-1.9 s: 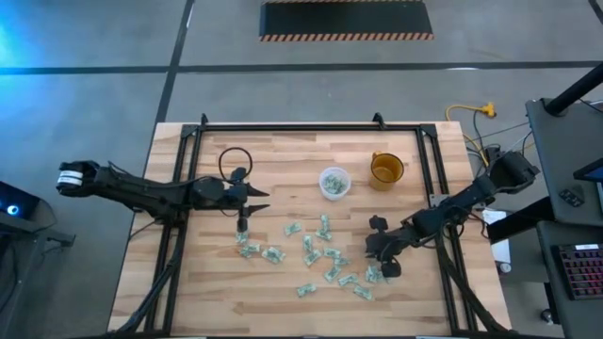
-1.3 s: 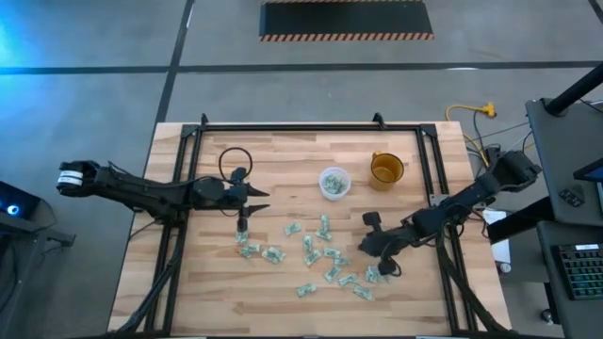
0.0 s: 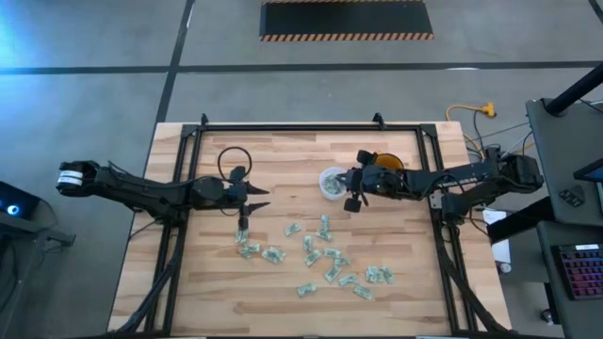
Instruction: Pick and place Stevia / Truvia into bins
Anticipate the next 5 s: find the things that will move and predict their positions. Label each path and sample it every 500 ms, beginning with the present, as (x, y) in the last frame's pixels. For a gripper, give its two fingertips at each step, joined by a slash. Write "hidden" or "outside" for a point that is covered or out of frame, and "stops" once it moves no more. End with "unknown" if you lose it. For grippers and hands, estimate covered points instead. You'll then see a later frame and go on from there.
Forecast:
green sweetener packet: (293, 228) (293, 228) (293, 228) (293, 228) (292, 227) (293, 226) (309, 202) (320, 179) (325, 175) (335, 179) (335, 183)
robot's left gripper: (269, 192)/(270, 201) (271, 204)/(271, 212) (286, 224)/(285, 231) (291, 226)/(290, 234) (290, 226)/(289, 233) (290, 229)/(290, 229) (306, 202)/(306, 203) (319, 176)/(319, 177) (321, 175)/(322, 176) (332, 178)/(332, 178) (332, 175)/(333, 182)
robot's right gripper: (336, 178)/(337, 177) (336, 184)/(337, 179) (340, 198)/(340, 194) (340, 200)/(340, 195) (340, 199)/(340, 196) (340, 199)/(340, 195) (340, 199)/(340, 195) (342, 208)/(342, 204) (359, 258)/(357, 255) (380, 286)/(378, 283) (377, 279)/(375, 276)

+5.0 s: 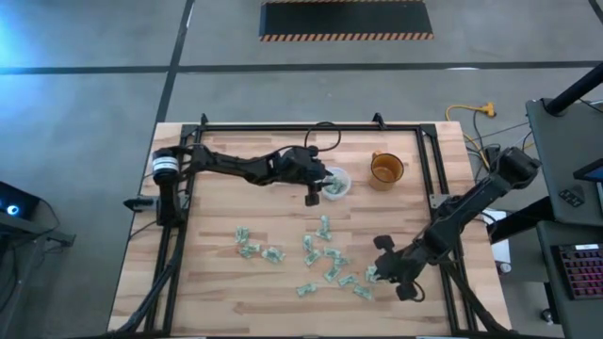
green sweetener packet: (371, 274) (371, 274) (370, 275) (371, 275) (371, 275) (361, 250) (352, 224) (334, 184) (334, 178) (333, 183) (333, 185)
robot's left gripper: (332, 175)/(333, 182) (330, 181)/(330, 190) (322, 192)/(321, 202) (320, 193)/(319, 203) (320, 193)/(319, 203) (313, 197)/(312, 206) (297, 216)/(295, 225) (286, 235)/(284, 243) (287, 236)/(285, 245) (280, 247)/(278, 256) (279, 248)/(277, 256)
robot's right gripper: (377, 279)/(375, 276) (375, 276)/(374, 273) (372, 276)/(371, 273) (375, 282)/(374, 279) (374, 281)/(373, 278) (369, 278)/(369, 278) (351, 229)/(351, 229) (336, 184)/(336, 184) (337, 177)/(337, 176) (337, 184)/(339, 177) (340, 195)/(341, 189)

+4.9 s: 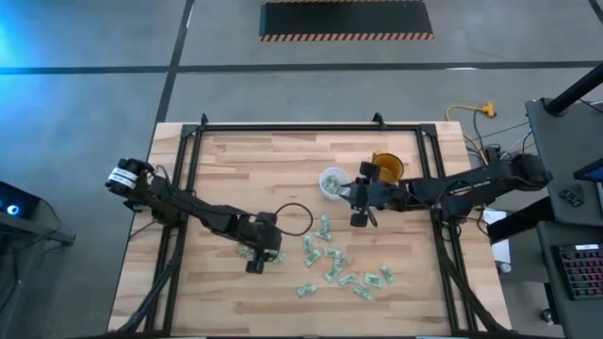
green sweetener packet: (277, 253) (279, 253) (292, 237) (306, 216) (320, 186) (334, 183) stops
green sweetener packet: (387, 275) (387, 275) (387, 275) (387, 275) (387, 275) (387, 275) (387, 275) (387, 276) (387, 276) (385, 273) (377, 260)
robot's left gripper: (279, 247)/(277, 256) (280, 247)/(278, 255) (281, 247)/(281, 247) (306, 212)/(306, 213) (318, 181)/(318, 182) (334, 178)/(334, 178) (333, 171)/(333, 179) (325, 180)/(324, 189) (317, 196)/(316, 207) (293, 223)/(291, 233) (269, 240)/(269, 251)
robot's right gripper: (340, 194)/(341, 187) (341, 197)/(342, 191) (342, 197)/(343, 192) (346, 205)/(346, 200) (361, 245)/(360, 241) (382, 267)/(381, 263) (384, 268)/(383, 264) (385, 269)/(384, 265) (385, 274)/(384, 270) (382, 270)/(382, 270) (374, 254)/(374, 254)

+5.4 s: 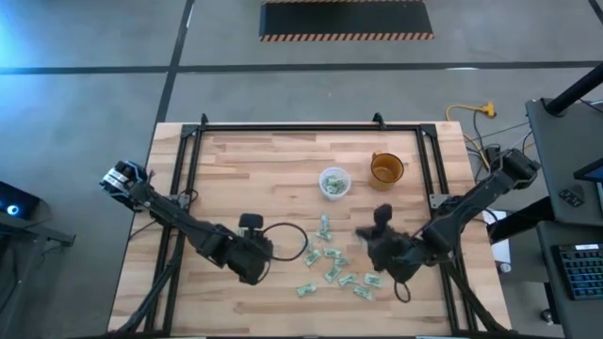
green sweetener packet: (360, 236) (345, 204) (333, 179) stops
green sweetener packet: hidden hidden hidden (269, 254) (269, 254) (269, 254) (270, 254) (270, 254) (270, 252) (301, 224) (324, 186)
robot's left gripper: (268, 241)/(268, 251) (265, 240)/(265, 249) (266, 240)/(266, 250) (267, 241)/(267, 251) (268, 247)/(267, 256) (273, 249)/(272, 258) (273, 247)/(272, 256) (272, 246)/(271, 255) (272, 249)/(272, 251) (303, 225)/(303, 226) (321, 178)/(321, 179)
robot's right gripper: (356, 227)/(356, 227) (339, 185)/(339, 185) (337, 173)/(337, 173) (338, 175)/(339, 170) (342, 186)/(343, 179) (348, 199)/(348, 193) (354, 205)/(354, 200) stops

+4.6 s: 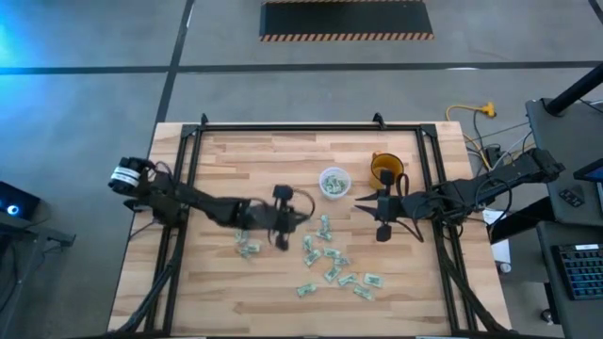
green sweetener packet: (309, 217) (328, 178) (331, 181) stops
robot's left gripper: (309, 214)/(309, 215) (325, 177)/(326, 178) (334, 177)/(334, 178) (328, 177)/(328, 186) (305, 207)/(303, 217) (302, 222)/(299, 232) (293, 233)/(289, 243) stops
robot's right gripper: (355, 205)/(356, 201) (357, 206)/(357, 203) (358, 208)/(358, 205) (363, 228)/(362, 225) (384, 267)/(382, 264) (382, 279)/(380, 276) (373, 279)/(372, 276) stops

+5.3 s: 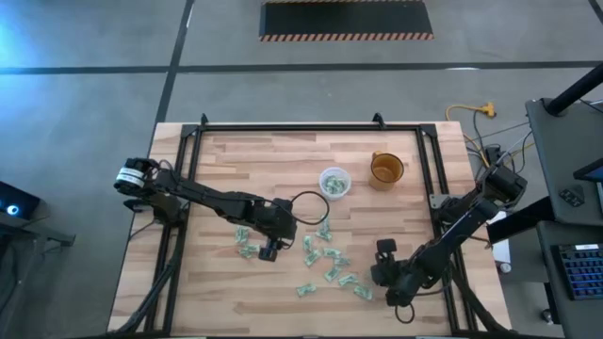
green sweetener packet: hidden (370, 267) (370, 268) (369, 266) (361, 252) (353, 237) (341, 186) (334, 184) stops
robot's left gripper: (292, 234)/(289, 243) (292, 234)/(289, 244) (292, 234)/(289, 244) (292, 234)/(289, 244) (292, 234)/(289, 244) (292, 234)/(289, 244) (291, 234)/(289, 243) (292, 234)/(289, 243) (290, 234)/(287, 243) (267, 235)/(268, 245) (260, 243)/(260, 253)
robot's right gripper: (373, 273)/(373, 271) (371, 268)/(371, 266) (371, 271)/(370, 260) (373, 271)/(373, 264) (372, 267)/(372, 267) (351, 231)/(351, 231) (349, 183)/(349, 182) (336, 182)/(336, 182) (339, 185)/(340, 179) (361, 198)/(362, 191) (363, 217)/(364, 210)

